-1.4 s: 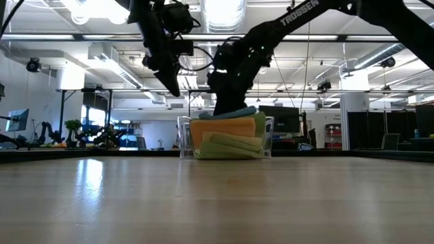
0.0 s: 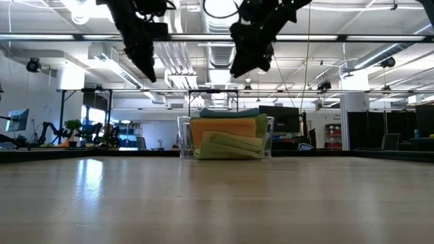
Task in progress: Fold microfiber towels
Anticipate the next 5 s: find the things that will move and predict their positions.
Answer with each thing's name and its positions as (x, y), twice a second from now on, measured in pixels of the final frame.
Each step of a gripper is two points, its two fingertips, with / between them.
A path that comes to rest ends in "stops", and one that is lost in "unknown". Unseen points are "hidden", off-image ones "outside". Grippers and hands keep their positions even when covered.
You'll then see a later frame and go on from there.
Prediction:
robot's left gripper: (155, 81)/(155, 80) (135, 75)/(135, 74) (125, 59)/(122, 55) (127, 42)/(124, 37) (129, 63)/(127, 57) (128, 79)/(127, 72) stops
robot's right gripper: (231, 75)/(234, 78) (218, 53)/(221, 57) (194, 19)/(197, 26) (190, 9)/(193, 17) outside outside (290, 17)/(290, 23) (311, 47)/(310, 53) (318, 63)/(316, 69) (326, 72)/(325, 77) (338, 61)/(336, 66)

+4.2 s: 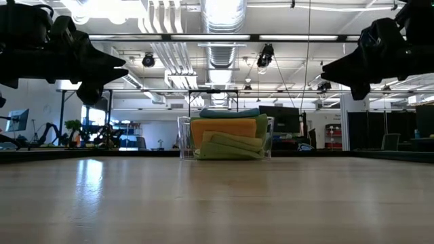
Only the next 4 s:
robot's right gripper: (321, 71)/(320, 76) (332, 69)/(331, 74) (340, 71)/(337, 76) (338, 76)/(335, 81) stops

